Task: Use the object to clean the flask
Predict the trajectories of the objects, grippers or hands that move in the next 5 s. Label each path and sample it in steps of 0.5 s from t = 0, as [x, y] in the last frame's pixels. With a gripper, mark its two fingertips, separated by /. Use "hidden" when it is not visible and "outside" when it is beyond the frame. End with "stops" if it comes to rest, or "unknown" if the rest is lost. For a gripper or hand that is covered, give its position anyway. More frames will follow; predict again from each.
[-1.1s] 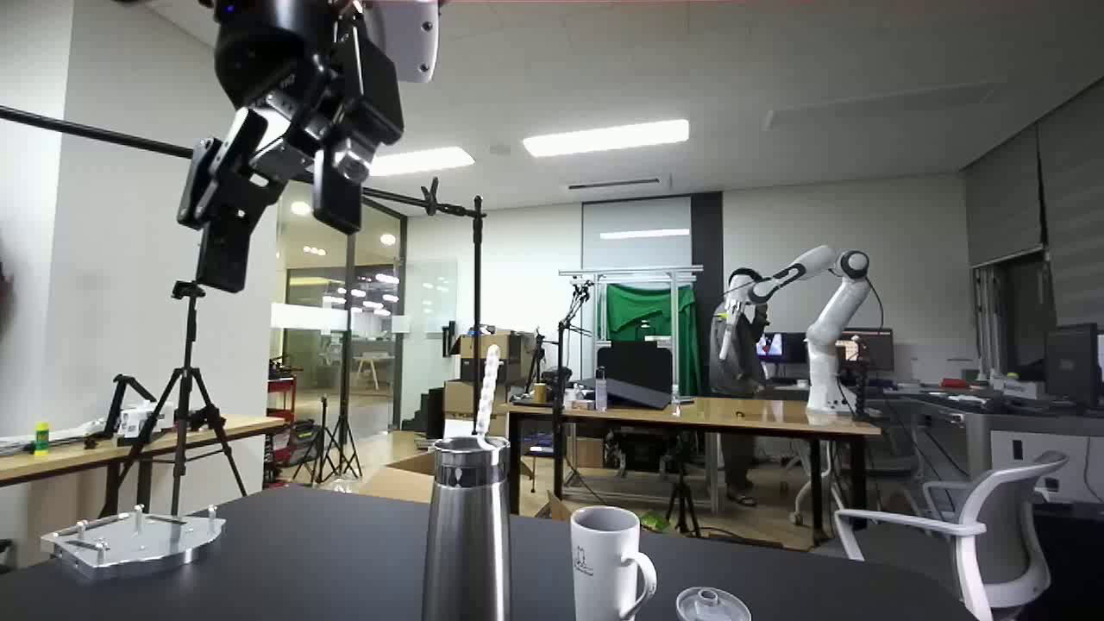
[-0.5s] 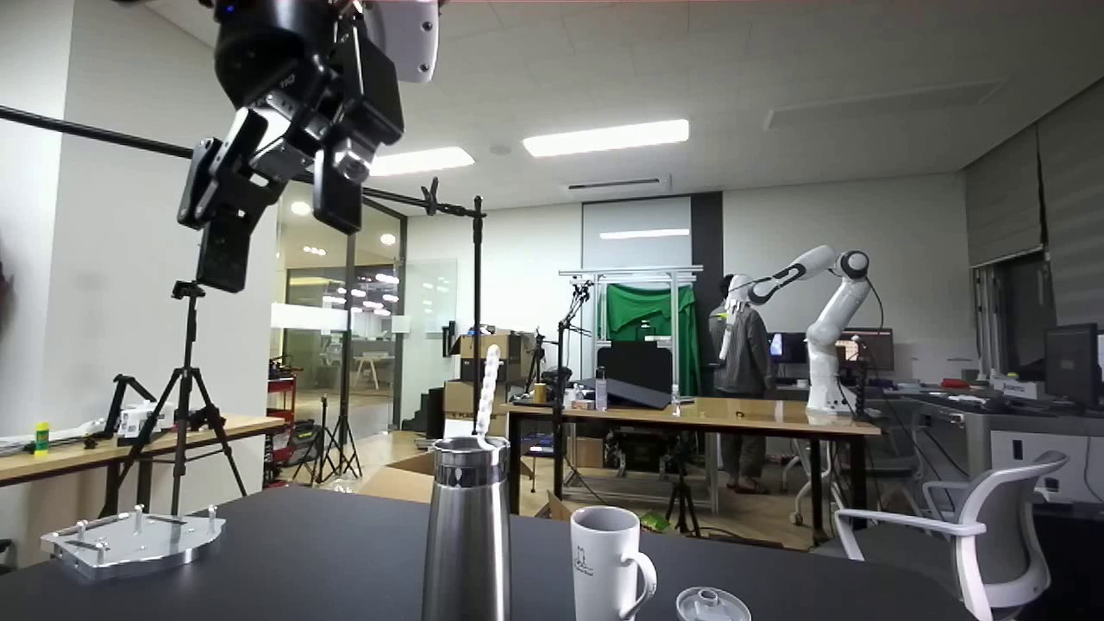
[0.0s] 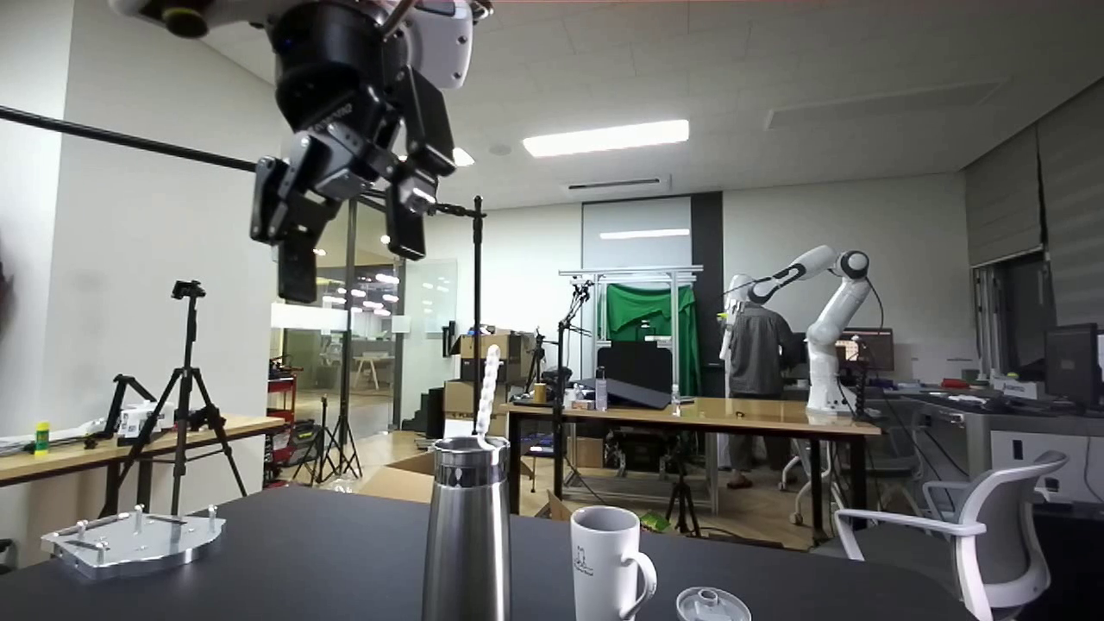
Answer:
white bottle brush: [480, 442] [480, 442] [480, 442] [480, 442] [480, 442] [480, 442] [480, 440] [481, 433] [483, 426] [475, 406] [473, 440]
gripper: [408, 259]/[305, 299] [504, 319]/[417, 336] [540, 337]/[464, 341] [540, 347]/[465, 349] [537, 357]/[463, 357] [527, 379]/[459, 377] [509, 405]/[469, 402] [491, 409]/[480, 408] [488, 382]/[477, 382] [472, 336]/[459, 336] [481, 398]/[468, 398]

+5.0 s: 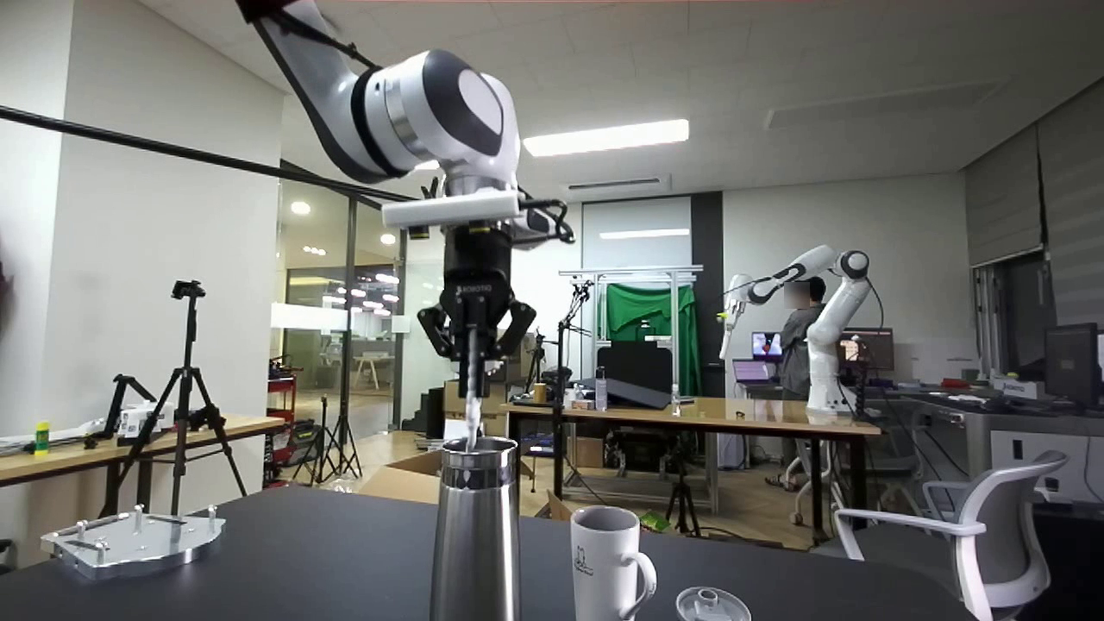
white bottle brush: [473, 440] [477, 417] [477, 400] [481, 425] [482, 433] [479, 430] [476, 411] [473, 391] [476, 381] [480, 372] [475, 385]
gripper: [481, 398]/[468, 398] [485, 385]/[472, 386] [490, 337]/[478, 338] [495, 409]/[483, 409] [496, 321]/[484, 323] [491, 398]/[478, 399] [497, 355]/[485, 356] [493, 337]/[482, 338] [490, 406]/[478, 407] [500, 306]/[488, 307] [490, 387]/[477, 387]

